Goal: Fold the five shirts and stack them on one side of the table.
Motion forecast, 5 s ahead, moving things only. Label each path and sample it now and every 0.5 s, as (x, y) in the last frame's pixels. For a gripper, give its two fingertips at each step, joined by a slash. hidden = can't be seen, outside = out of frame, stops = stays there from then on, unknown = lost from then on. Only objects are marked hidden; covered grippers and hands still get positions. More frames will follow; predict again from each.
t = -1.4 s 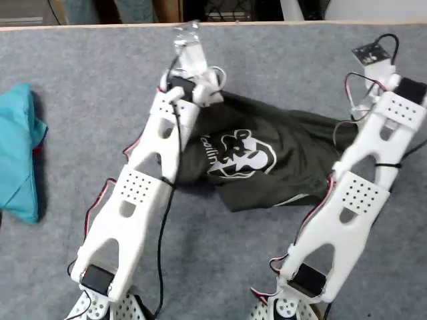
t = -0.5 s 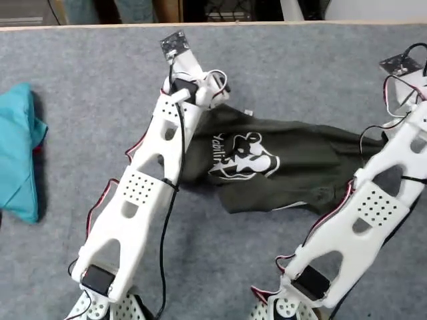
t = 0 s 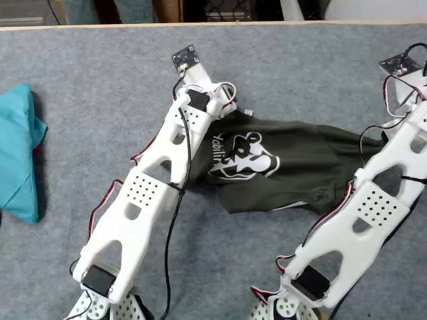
dark green T-shirt: (278, 161) (276, 161) (275, 161) (274, 161) (273, 160) (274, 159) (275, 160) (275, 161) (271, 151) (272, 112) (248, 98)
left gripper: (235, 114)/(219, 122) (223, 116)/(212, 122) (211, 119)/(205, 122) (202, 119)/(199, 121) (200, 112)/(194, 119) (212, 98)/(196, 116) (225, 109)/(211, 120) (212, 118)/(207, 122) (196, 105)/(192, 107) (164, 55)/(159, 58) outside
right gripper: (385, 142)/(389, 143) (385, 142)/(389, 143) (384, 142)/(388, 143) (384, 142)/(388, 143) (382, 141)/(386, 143) (382, 141)/(386, 143) (382, 141)/(386, 143) (382, 141)/(386, 143) (382, 123)/(386, 124) (396, 63)/(401, 64) outside

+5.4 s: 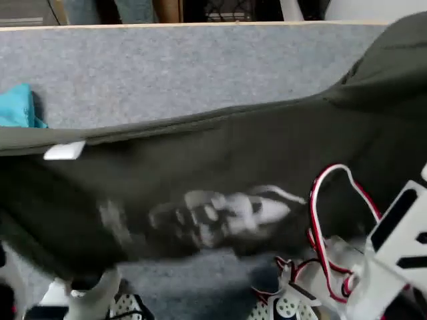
dark green T-shirt: (228, 172) (219, 140) (212, 121) (208, 141) (205, 155) (204, 156) stops
left gripper: outside outside (89, 44)/(84, 48) (101, 95)/(97, 97) (103, 147)/(99, 149) (104, 168)/(100, 170) (106, 176)/(101, 178) (106, 176)/(101, 178) (103, 151)/(95, 154) (102, 131)/(93, 135) (111, 135)/(103, 138)
right gripper: outside outside (330, 11)/(335, 12) (314, 69)/(318, 69) (305, 146)/(309, 144) (303, 180)/(307, 178) (304, 192)/(308, 190) (301, 199)/(305, 197) (280, 190)/(288, 186) (263, 184)/(273, 178) (262, 189)/(272, 183)

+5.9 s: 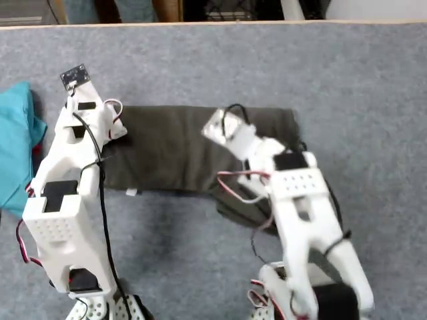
right gripper: (260, 199)/(271, 191) (246, 206)/(258, 197) (244, 223)/(254, 211) (244, 219)/(254, 211) (249, 217)/(256, 208) (254, 225)/(260, 215) (255, 217)/(262, 208) (250, 220)/(257, 211) (249, 223)/(256, 215) (254, 223)/(259, 216) (254, 227)/(259, 222)

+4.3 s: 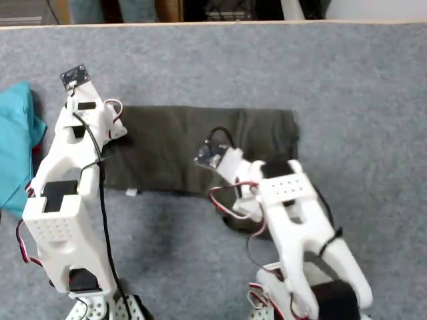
dark green T-shirt: (202, 160) (202, 159) (202, 159) (199, 154) (195, 146) (191, 143) stops
left gripper: (127, 142)/(122, 144) (127, 142)/(122, 144) (127, 142)/(122, 144) (127, 142)/(122, 144) (127, 142)/(122, 144) (127, 142)/(122, 144) (127, 142)/(122, 144) (127, 142)/(122, 144) (127, 142)/(122, 144) (127, 142)/(122, 144) (121, 144)/(112, 148)
right gripper: (254, 221)/(260, 214) (254, 225)/(259, 220) (255, 229)/(258, 225) (260, 201)/(263, 197) (258, 159)/(261, 155) (245, 140)/(250, 134) (252, 131)/(261, 124) (262, 143)/(270, 138) (271, 134)/(278, 129) (274, 126)/(282, 121) (294, 125)/(302, 122)

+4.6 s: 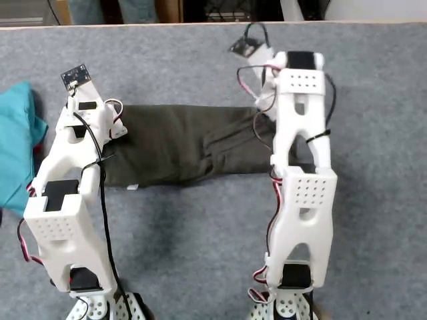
dark green T-shirt: (191, 143) (191, 143) (191, 143) (191, 143) (191, 143) (191, 143) (192, 142) (186, 141) (182, 139) (209, 139) (227, 139)
left gripper: (127, 142)/(122, 144) (119, 145)/(110, 150) (111, 148)/(97, 155) (103, 151)/(85, 161) (106, 150)/(85, 159) (105, 156)/(93, 161) (104, 158)/(99, 160) (95, 151)/(90, 153) (95, 144)/(90, 145) (161, 140)/(157, 139) (236, 153)/(232, 151)
right gripper: (275, 125)/(283, 120) (299, 125)/(307, 123) (323, 126)/(330, 126) (347, 127)/(354, 129) (346, 128)/(354, 130) (346, 128)/(354, 131) (346, 128)/(354, 131) (365, 131)/(371, 134) (389, 135)/(395, 139) stops

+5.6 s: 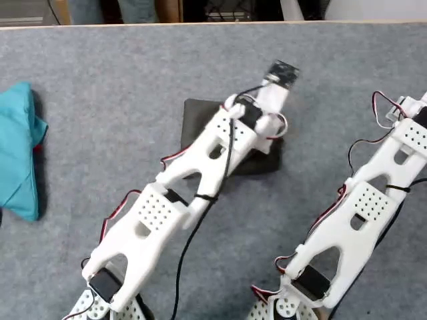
left gripper: (261, 160)/(256, 157) (240, 107)/(225, 108) (193, 115)/(180, 115) (141, 113)/(131, 112) (120, 123)/(113, 121) (132, 138)/(125, 137) (144, 153)/(137, 152) (156, 168)/(149, 167) stops
right gripper: (390, 135)/(396, 139) (377, 125)/(384, 128) (296, 116)/(303, 115) (239, 115)/(246, 113) (232, 138)/(238, 136) (237, 142)/(243, 140) (242, 146)/(248, 144) (247, 149)/(254, 147) (268, 165)/(274, 163) (286, 171)/(293, 171) (280, 165)/(286, 165)

